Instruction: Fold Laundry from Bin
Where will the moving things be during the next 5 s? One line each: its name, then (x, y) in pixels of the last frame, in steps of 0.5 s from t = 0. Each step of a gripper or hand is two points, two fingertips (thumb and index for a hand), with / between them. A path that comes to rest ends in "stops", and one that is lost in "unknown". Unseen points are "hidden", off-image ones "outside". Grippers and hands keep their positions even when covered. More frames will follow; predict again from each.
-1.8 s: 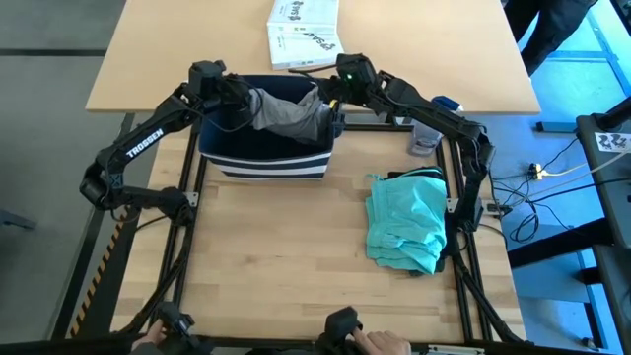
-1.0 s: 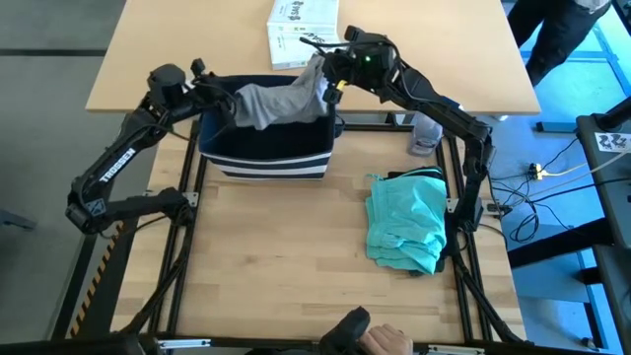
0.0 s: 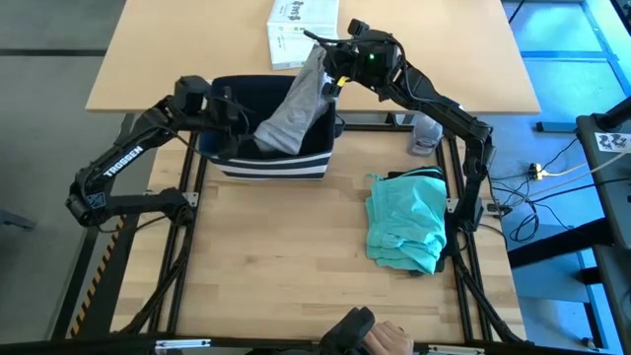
gray garment: (299, 111) (317, 103) (304, 112) (298, 118) (291, 124) stops
hand on the left: outside outside (181, 351)/(176, 339) (184, 349)/(180, 335) (186, 348)/(183, 331) (196, 347)/(193, 331) (203, 347)/(199, 330) outside outside outside outside
hand on the right: (365, 350)/(367, 332) (364, 350)/(366, 333) (349, 353)/(361, 343) outside outside outside outside outside outside outside outside
robot's left gripper: (256, 115)/(258, 136) (255, 113)/(258, 135) (266, 84)/(271, 107) (267, 80)/(266, 101) (277, 76)/(268, 93) (288, 83)/(275, 97) (293, 89)/(279, 101) (288, 92)/(274, 108) (291, 94)/(281, 112) (293, 104)/(283, 118) (276, 104)/(276, 105)
robot's right gripper: (323, 45)/(323, 45) (324, 45)/(324, 45) (304, 69)/(304, 69) (294, 90)/(294, 90) (294, 94)/(294, 94) (294, 95)/(294, 95) (297, 94)/(297, 94) (300, 92)/(300, 92) (298, 93)/(298, 93) (298, 91)/(298, 91) (311, 74)/(311, 73)

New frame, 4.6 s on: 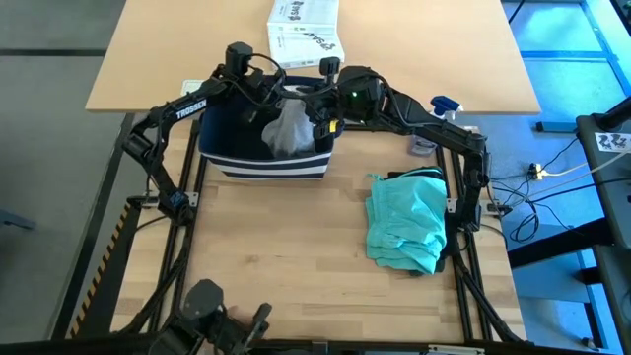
hand on the left: outside outside (187, 342)/(183, 328) outside outside (181, 330)/(178, 310) outside outside outside outside outside
hand on the right: outside outside (337, 353)/(347, 348) (335, 351)/(335, 333) (336, 347)/(331, 320) (339, 345)/(334, 314) outside outside outside outside outside
robot's left gripper: (293, 108)/(287, 117) (270, 102)/(270, 102) (266, 103)/(266, 103) (259, 116)/(259, 116) (260, 118)/(261, 121) (252, 88)/(256, 99) (270, 98)/(272, 112) (299, 170)/(296, 183) (306, 206)/(302, 218) (307, 207)/(302, 219) (314, 214)/(309, 225)
robot's right gripper: (299, 89)/(299, 89) (311, 69)/(311, 69) (294, 77)/(294, 77) (295, 94)/(295, 94) (309, 105)/(309, 101) (318, 98)/(318, 82) (353, 90)/(359, 74) (387, 156)/(391, 143) (419, 187)/(428, 180) (431, 196)/(447, 189) (408, 190)/(421, 181)

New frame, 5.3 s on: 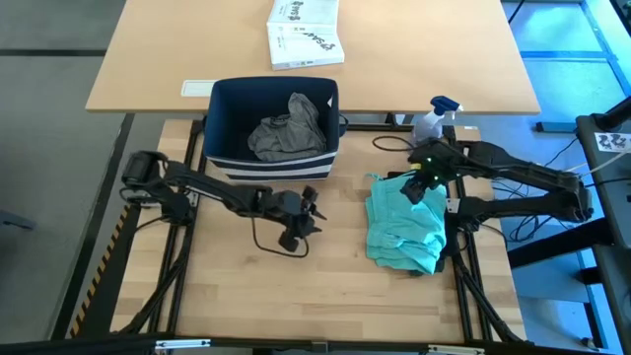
turquoise shorts: (406, 222) (406, 222) (406, 222) (406, 221) (406, 221) (404, 220) (397, 219) (392, 219) (387, 218) (375, 220) (360, 227)
robot's left gripper: (326, 220)/(321, 230) (330, 220)/(326, 230) (329, 221)/(325, 232) (329, 226)/(324, 237) (328, 230)/(323, 240) (328, 230)/(323, 241) (335, 225)/(330, 236) (346, 217)/(340, 236) (352, 213)/(347, 235) (351, 209)/(348, 231) (349, 203)/(346, 224)
robot's right gripper: (401, 193)/(411, 183) (386, 228)/(390, 210) (377, 257)/(380, 239) (381, 272)/(381, 248) (387, 263)/(385, 239) (382, 245)/(382, 244) (371, 232)/(371, 231) (366, 231)/(366, 229) (365, 230)/(366, 228) (356, 222)/(356, 220) (350, 217)/(351, 216)

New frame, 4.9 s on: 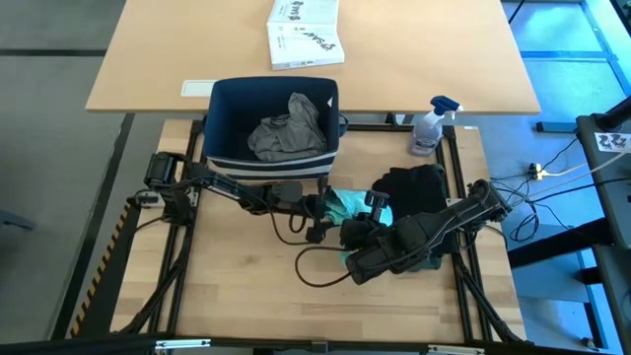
turquoise shorts: (362, 225) (352, 234) (336, 236) (328, 250) (323, 243) (323, 231) (322, 236) (321, 241) (321, 244) (322, 246) (323, 249)
robot's left gripper: (350, 203)/(347, 225) (346, 218)/(345, 220) (324, 219)/(324, 219) (301, 236)/(301, 236) (313, 222)/(313, 222) (320, 207)/(320, 208) (317, 225)/(317, 225) (312, 229)/(312, 230) (312, 237)/(312, 238) stops
robot's right gripper: (352, 219)/(352, 217) (351, 214)/(351, 212) (351, 216)/(351, 214) (341, 235)/(342, 234) (350, 220)/(350, 219) (349, 212)/(350, 211) (343, 229)/(343, 228) (342, 237)/(343, 233) (341, 239)/(347, 221) (329, 229)/(333, 210) (325, 222)/(329, 207)

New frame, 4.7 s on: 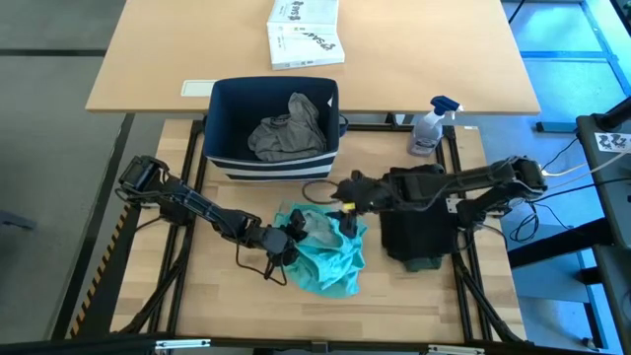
turquoise shorts: (322, 248) (323, 250) (323, 252) (319, 257) (311, 258) (304, 259) (304, 259) (302, 260) (301, 260) stops
robot's left gripper: (312, 240)/(311, 240) (313, 242)/(312, 245) (315, 238)/(310, 246) (312, 240)/(307, 248) (301, 231)/(297, 242) (295, 238)/(290, 250) (286, 232)/(277, 252) (271, 232)/(266, 253) (266, 228)/(264, 249) (281, 227)/(280, 249) (303, 245)/(298, 266)
robot's right gripper: (327, 216)/(331, 200) (323, 229)/(327, 215) (321, 237)/(322, 229) (322, 251)/(322, 250) (321, 250)/(321, 250) (317, 250)/(317, 249) (316, 250)/(316, 249) (310, 257)/(310, 257) (307, 268)/(307, 268) (308, 270)/(307, 269) (310, 275)/(309, 271)

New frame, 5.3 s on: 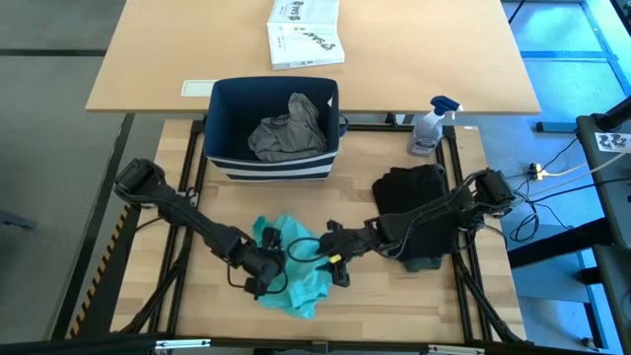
turquoise shorts: (295, 265) (290, 264) (289, 263) (289, 260) (289, 256) (288, 256) (295, 252) (301, 248) (304, 244) (304, 241) (307, 240)
robot's left gripper: (286, 255)/(280, 275) (281, 250)/(276, 270) (273, 219)/(270, 241) (266, 254)/(255, 271) (262, 268)/(250, 279) (267, 270)/(257, 277) (280, 247)/(274, 255) (290, 240)/(283, 248) (294, 236)/(288, 245) (297, 231)/(293, 239) (297, 236)/(296, 237)
robot's right gripper: (315, 270)/(314, 256) (318, 271)/(320, 257) (319, 270)/(321, 257) (318, 248)/(322, 236) (315, 239)/(319, 226) (309, 237)/(313, 223) (309, 235)/(313, 221) (308, 240)/(311, 226) (295, 248)/(298, 235) (292, 249)/(294, 235) (306, 248)/(308, 233)

